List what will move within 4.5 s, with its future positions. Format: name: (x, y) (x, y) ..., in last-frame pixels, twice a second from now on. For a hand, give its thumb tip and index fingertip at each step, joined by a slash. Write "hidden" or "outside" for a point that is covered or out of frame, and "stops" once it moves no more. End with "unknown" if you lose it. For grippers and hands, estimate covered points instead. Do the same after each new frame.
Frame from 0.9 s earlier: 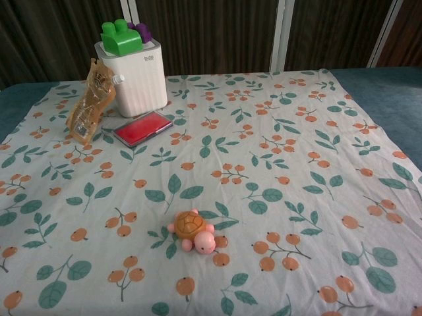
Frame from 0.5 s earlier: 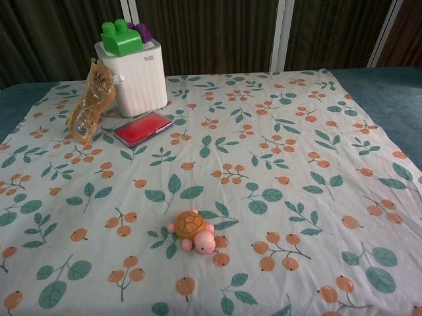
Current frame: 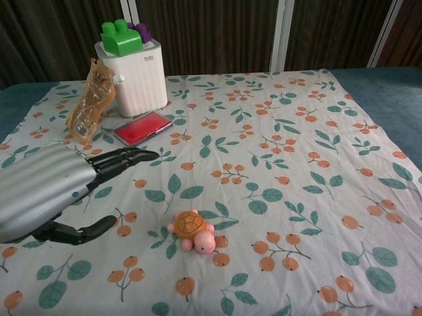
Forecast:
pink toy turtle with orange shell: (193, 231) (193, 231) (189, 241) (187, 217) (188, 227) (189, 229) (187, 226) (185, 234) stops
left robot hand: (113, 219)/(157, 156) (171, 242)/(210, 199) (177, 250)/(197, 227) (178, 221)/(191, 207) (177, 233)/(206, 204) (177, 235)/(204, 208) (180, 231)/(193, 215) (175, 236)/(209, 203) (101, 232)/(146, 177) outside

